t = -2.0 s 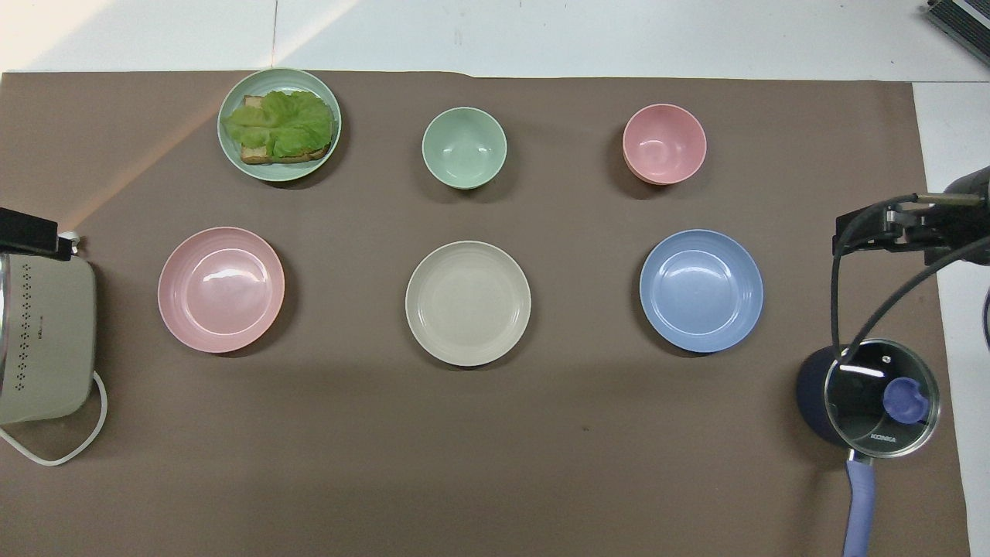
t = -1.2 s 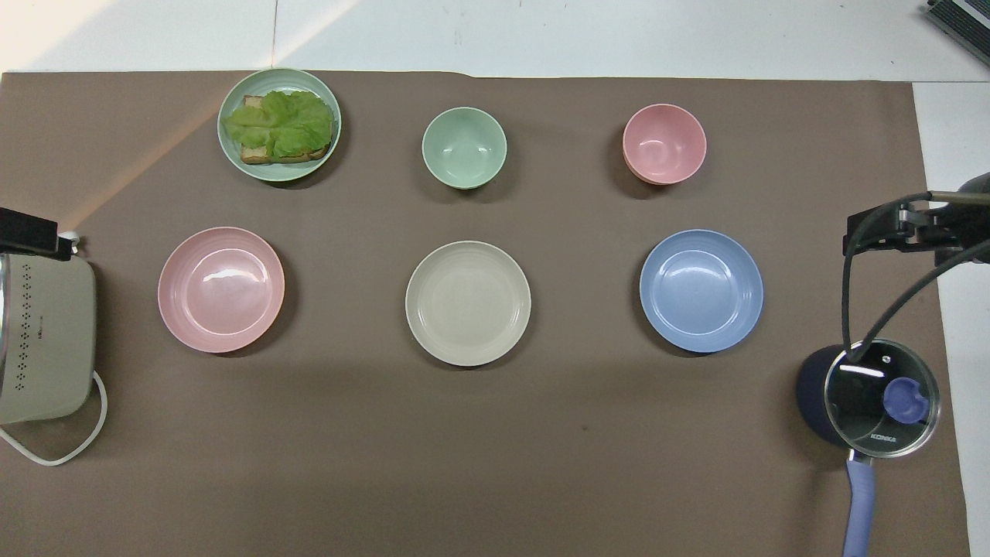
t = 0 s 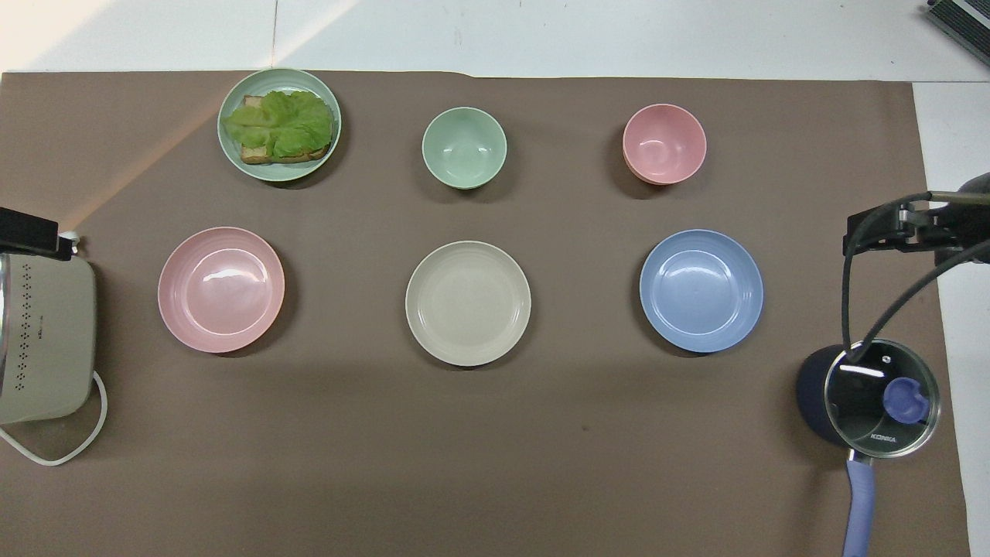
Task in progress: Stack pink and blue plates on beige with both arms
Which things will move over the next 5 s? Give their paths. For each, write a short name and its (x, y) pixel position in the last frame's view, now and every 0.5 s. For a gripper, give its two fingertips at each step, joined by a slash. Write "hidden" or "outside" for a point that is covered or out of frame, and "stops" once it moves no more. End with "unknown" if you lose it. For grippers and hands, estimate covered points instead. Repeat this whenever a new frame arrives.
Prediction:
pink plate: (221, 289) (221, 289) (221, 289) (221, 289) (220, 291) (221, 299) (236, 300) (318, 296) (443, 308) (467, 306) (466, 304)
robot's left gripper: (50, 251)/outside (116, 284)/(44, 294) (158, 310)/(98, 321) (181, 316)/(126, 327) (169, 321)/(150, 325) (158, 320)/(156, 321) (188, 306)/(184, 307) (296, 327)/(293, 328) (391, 334)/(388, 336) (412, 326)/(404, 330) (412, 296)/(362, 326)

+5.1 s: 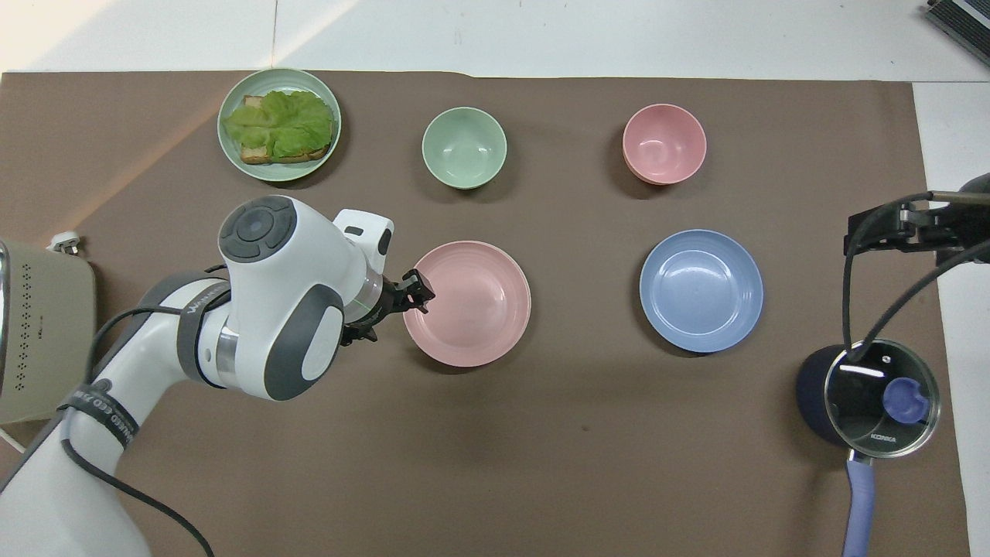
blue plate: (701, 291) (701, 291) (701, 291) (701, 291) (701, 291) (700, 290) (693, 285) (696, 272) (625, 280) (505, 295) (477, 308)
robot's left gripper: (384, 283)/(333, 314) (242, 253)/(177, 269) (167, 242)/(90, 249) (129, 244)/(41, 246) stops
robot's right gripper: (939, 258)/(851, 247) (947, 263)/(859, 251) (924, 243)/(840, 233) (823, 251)/(761, 247) (801, 293)/(750, 289) (772, 296)/(742, 292) (753, 293)/(752, 293) (764, 276)/(762, 276) (669, 274)/(667, 274) (583, 297)/(581, 297) (548, 309)/(546, 309)

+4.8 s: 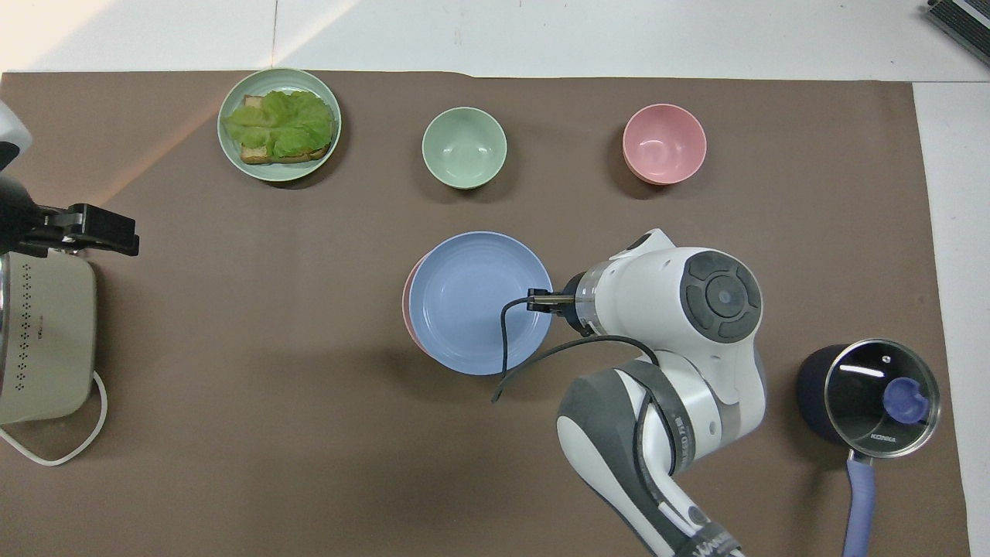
robot's right gripper: (553, 305)/(551, 305) (542, 316)/(540, 316) (542, 307)/(540, 307) (542, 302)/(537, 302) (559, 304)/(520, 301) (551, 304)/(526, 302) (574, 293)/(523, 288) (756, 251)/(692, 233) (923, 245)/(843, 225) (947, 249)/(857, 233) (934, 261)/(844, 248)

